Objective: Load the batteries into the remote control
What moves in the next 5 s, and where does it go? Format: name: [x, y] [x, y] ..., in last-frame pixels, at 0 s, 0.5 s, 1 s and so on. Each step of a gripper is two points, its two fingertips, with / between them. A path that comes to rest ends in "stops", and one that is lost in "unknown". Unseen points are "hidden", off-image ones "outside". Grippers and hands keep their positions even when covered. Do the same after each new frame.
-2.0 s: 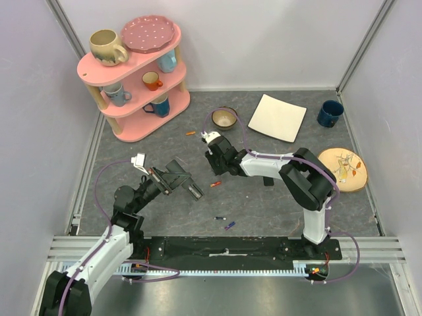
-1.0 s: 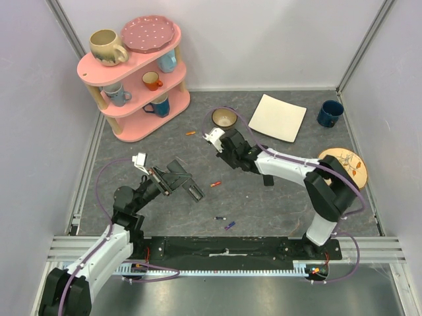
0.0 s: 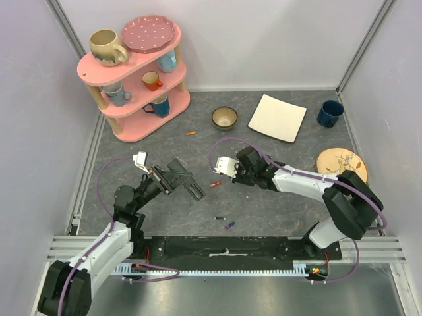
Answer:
robot's right gripper: [242, 176]/[242, 176] [241, 179]/[241, 179] [242, 183]/[244, 175] [229, 163]/[248, 160] [235, 178]/[252, 182] [236, 180]/[253, 185] [235, 181]/[250, 184] [235, 180]/[248, 183] [237, 181]/[247, 183] [238, 181]/[247, 181] [231, 171]/[238, 164]

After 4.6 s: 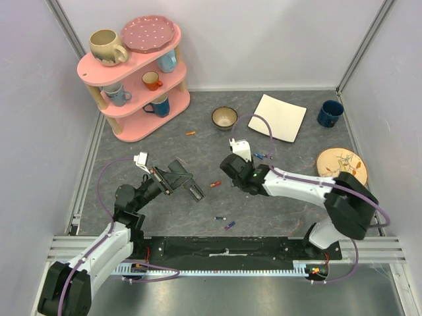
robot's right gripper: [236, 177]/[246, 175] [230, 174]/[235, 165] [233, 192]/[236, 183] [233, 190]/[237, 180] [227, 190]/[235, 176] [229, 166]/[243, 165] [232, 178]/[243, 180] [233, 181]/[241, 182] [235, 181]/[240, 181] [235, 181]/[237, 181] [235, 180]/[236, 180]

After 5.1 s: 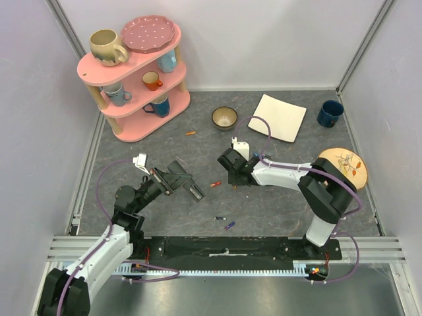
black remote control: [186, 181] [193, 181] [199, 181] [206, 181] [213, 180] [216, 178] stops
red-orange battery: [235, 184] hidden hidden hidden [230, 183] [225, 188] [224, 188] [225, 187] [226, 187] hidden hidden
robot's left gripper: [191, 174]/[191, 174] [193, 176]/[194, 176] [203, 179]/[204, 178] [211, 175]/[211, 174] [219, 178]/[219, 177] [221, 172]/[222, 171] stops
robot's right gripper: [234, 181]/[235, 181] [238, 176]/[238, 176] [242, 160]/[243, 159] [236, 166]/[237, 165] [223, 177]/[224, 177] [222, 180]/[222, 180] [222, 180]/[223, 179] [223, 180]/[224, 180] [224, 182]/[224, 181] [223, 184]/[223, 183] [220, 185]/[221, 185]

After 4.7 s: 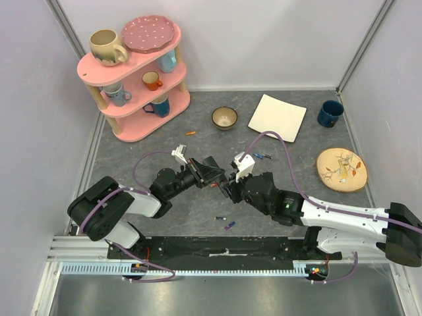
robot's right gripper: [222, 184]/[223, 184] [220, 185]/[220, 184] [220, 184]/[220, 184] [221, 184]/[222, 183] [221, 183]/[223, 182] [219, 185]/[225, 182] [219, 183]/[230, 177] [221, 176]/[238, 168] [228, 175]/[243, 173] [221, 178]/[234, 179] [223, 176]/[235, 178]

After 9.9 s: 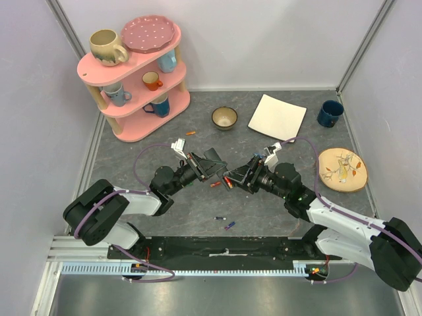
black remote control: [220, 169] [220, 168] [221, 168] [221, 167] [221, 165] [223, 159] [225, 163] stops
red-orange battery: [228, 182] [229, 181] [229, 181] [229, 180] [229, 177] [231, 170] hidden hidden hidden hidden hidden
robot's left gripper: [226, 163]/[226, 162] [226, 161]/[227, 160] [226, 161]/[227, 161] [226, 160]/[227, 160] [226, 160]/[226, 159] [228, 151]/[229, 150] [229, 155]/[230, 154] stops
robot's right gripper: [224, 175]/[231, 181] [224, 176]/[230, 182] [224, 176]/[231, 182] [222, 174]/[232, 177] [235, 170]/[248, 169] [233, 168]/[248, 159] [226, 174]/[240, 163] [220, 178]/[233, 168] [222, 178]/[235, 168] stops

